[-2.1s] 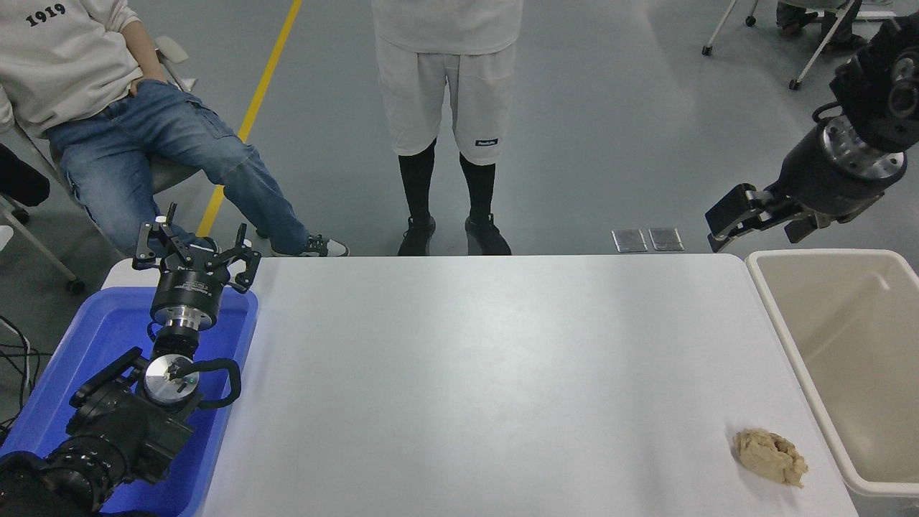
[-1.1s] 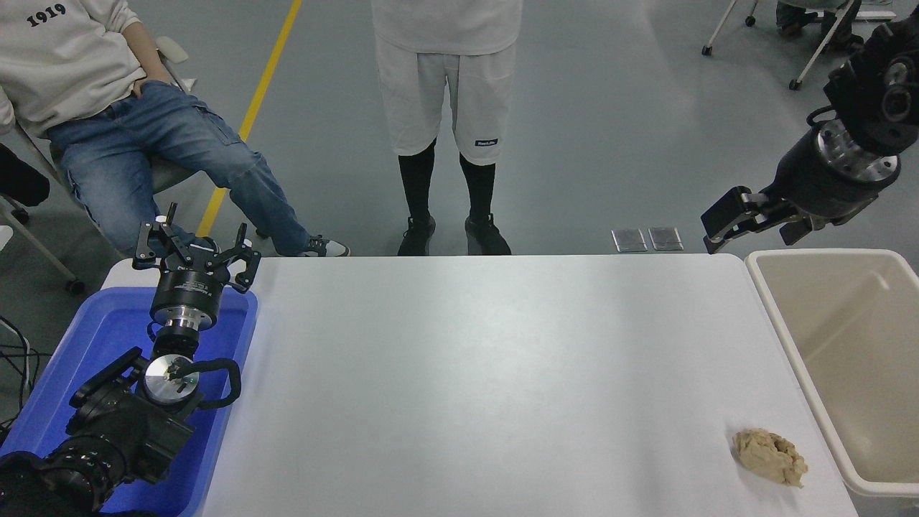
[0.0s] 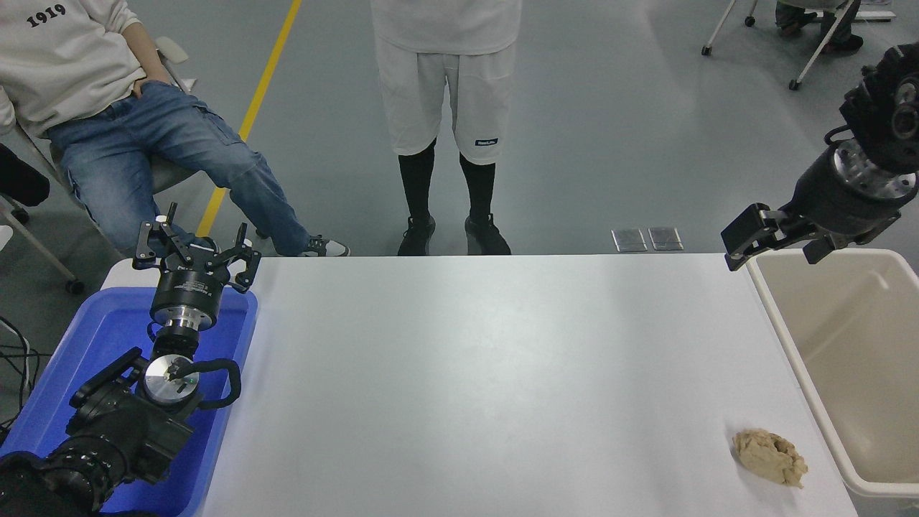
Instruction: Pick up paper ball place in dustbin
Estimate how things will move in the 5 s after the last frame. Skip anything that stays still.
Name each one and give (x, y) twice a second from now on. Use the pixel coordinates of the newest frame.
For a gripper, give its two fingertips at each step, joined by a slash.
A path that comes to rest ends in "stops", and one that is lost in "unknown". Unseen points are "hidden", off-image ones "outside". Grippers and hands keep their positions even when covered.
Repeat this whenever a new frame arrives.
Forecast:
robot's right gripper: (735, 264)/(809, 258) (732, 324)/(804, 320) (725, 409)/(791, 402) (717, 438)/(779, 431) (714, 439)/(775, 434) (720, 435)/(779, 428) (748, 443)/(809, 436) (743, 456)/(804, 450) (741, 455)/(801, 449) (735, 455)/(788, 454) (765, 464)/(765, 464)

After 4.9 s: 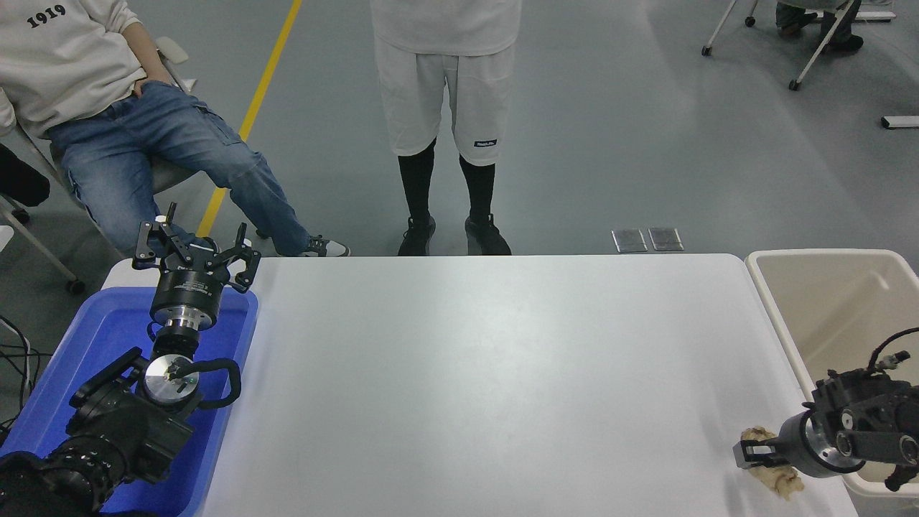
crumpled brown paper ball: (773, 461) (797, 461) (818, 436) (837, 359) (866, 274) (893, 244) hidden hidden hidden (916, 366) (903, 369)
robot's right gripper: (760, 462)/(760, 462) (784, 461)/(784, 461) (799, 442)/(799, 442) (808, 365)/(808, 365) (840, 255)/(840, 255) (871, 232)/(871, 232) outside outside outside outside outside

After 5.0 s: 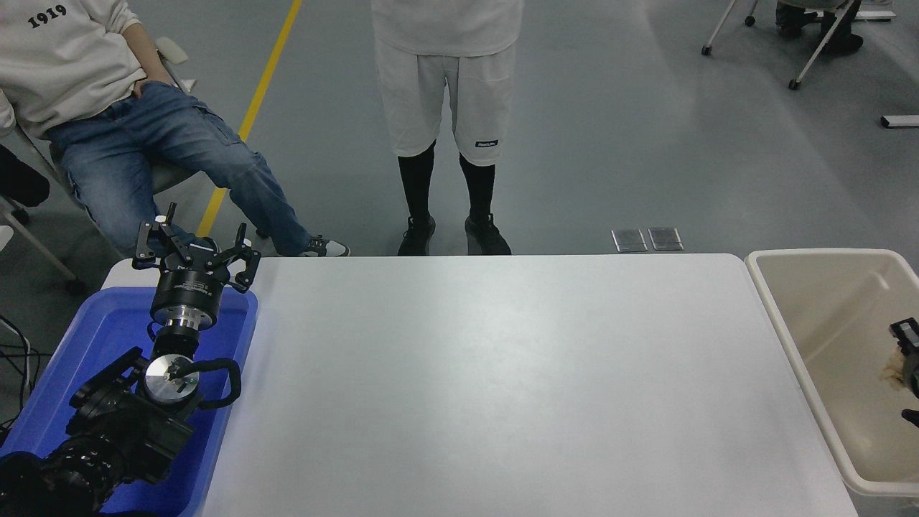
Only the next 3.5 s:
robot's right gripper: outside (911, 349)/outside outside outside (904, 330)/outside (912, 279)/(890, 334) (830, 243)/(786, 287) (787, 221)/(732, 256)

